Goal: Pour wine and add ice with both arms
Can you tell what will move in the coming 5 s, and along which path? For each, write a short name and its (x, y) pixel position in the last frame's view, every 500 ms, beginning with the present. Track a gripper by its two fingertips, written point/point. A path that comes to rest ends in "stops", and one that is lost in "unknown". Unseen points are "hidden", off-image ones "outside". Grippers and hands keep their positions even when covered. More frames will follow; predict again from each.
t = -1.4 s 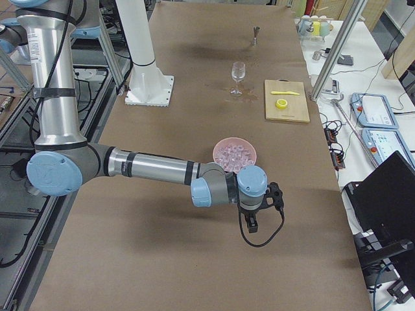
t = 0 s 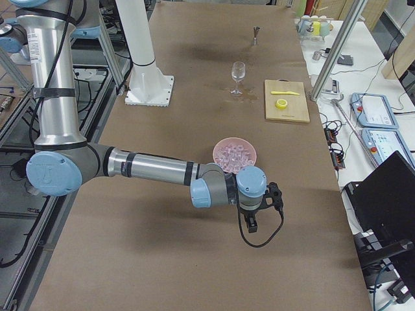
robot's left gripper: outside/(236, 3) (240, 8)/(236, 14) (243, 12)/(238, 17) (243, 14)/(240, 19) (245, 20)/(243, 26) (248, 26)/(246, 32) (252, 29)/(251, 35) (255, 30)/(255, 37) (254, 34)/(254, 40) (255, 36)/(254, 42) (255, 37)/(255, 43)

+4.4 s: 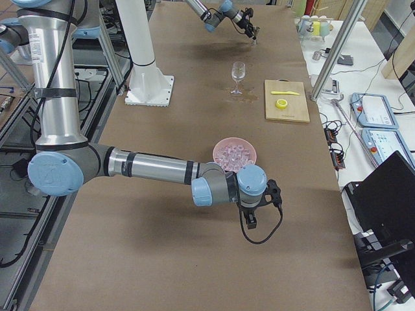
robot's left gripper: (255, 35)/(254, 42) (255, 37)/(255, 43) (255, 38)/(255, 44) (256, 39)/(256, 43) (257, 38)/(257, 42) (258, 38)/(259, 40) (261, 37)/(261, 39) (265, 35)/(265, 37) (264, 42)/(263, 43) stops

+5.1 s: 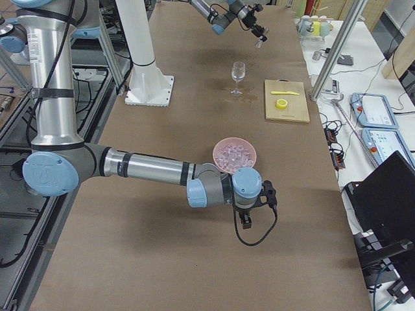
steel jigger: (263, 38) (261, 39) (259, 40) (256, 42) (254, 44) (251, 46) (249, 49) (247, 52) stops
robot's left gripper: (265, 42)/(264, 43) (266, 41)/(265, 42) (266, 40)/(264, 41) (256, 50)/(253, 53) (256, 52)/(253, 56) (255, 51)/(253, 55) (251, 56)/(249, 60) (251, 57)/(248, 61) (251, 55)/(248, 59) stops

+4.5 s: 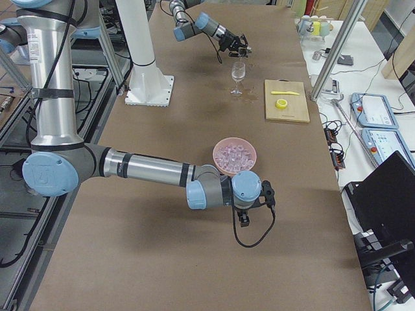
steel jigger: (245, 51) (245, 51) (245, 50) (247, 46) (248, 43) (251, 39) (255, 33) (260, 31) stops
robot's left gripper: (250, 55)/(247, 58) (250, 55)/(247, 58) (250, 55)/(247, 58) (251, 54)/(248, 57) (251, 50)/(249, 54) (255, 40)/(253, 44) (260, 34)/(259, 37) stops
robot's right gripper: (237, 197)/(242, 219) (237, 197)/(242, 219) (237, 196)/(242, 219) (238, 196)/(243, 219) (239, 195)/(244, 218) (240, 195)/(245, 217) (242, 193)/(249, 215) (244, 188)/(250, 210) (244, 185)/(252, 207) stops

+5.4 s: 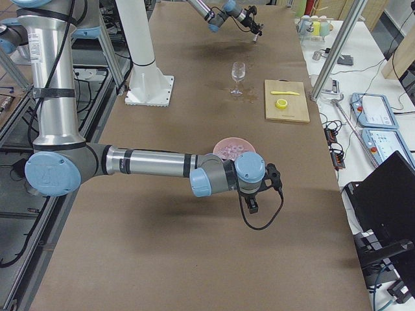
robot's left gripper: (260, 35)/(260, 37) (259, 35)/(259, 37) (257, 35)/(258, 37) (255, 33)/(256, 36) (252, 30)/(252, 35) (244, 28)/(243, 33) (245, 16)/(245, 18) (244, 8)/(244, 10) stops
robot's right gripper: (244, 185)/(251, 207) (244, 185)/(251, 207) (243, 185)/(251, 207) (243, 185)/(251, 207) (244, 185)/(251, 206) (246, 182)/(253, 204) (255, 171)/(260, 193) (254, 154)/(259, 174) (235, 137)/(238, 154) (224, 147)/(225, 163) (233, 151)/(234, 167)

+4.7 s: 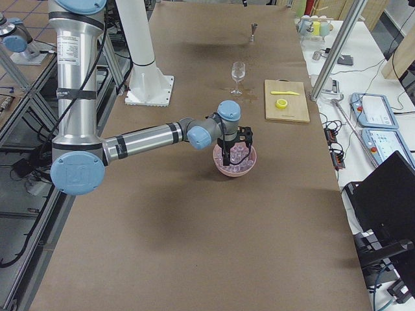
clear ice cube: (237, 166) (237, 166) (237, 164) (237, 158) (236, 151) (237, 118) (239, 86) (240, 62) (239, 69) (239, 75) hidden
robot's right gripper: (225, 150)/(226, 166) (234, 151)/(236, 167) (235, 154)/(236, 165) (233, 155)/(234, 159) (238, 140)/(238, 144) (248, 99)/(248, 103) (243, 69)/(242, 72) (240, 58)/(239, 61) (240, 59)/(239, 62) (241, 60)/(240, 64) (242, 58)/(239, 71)

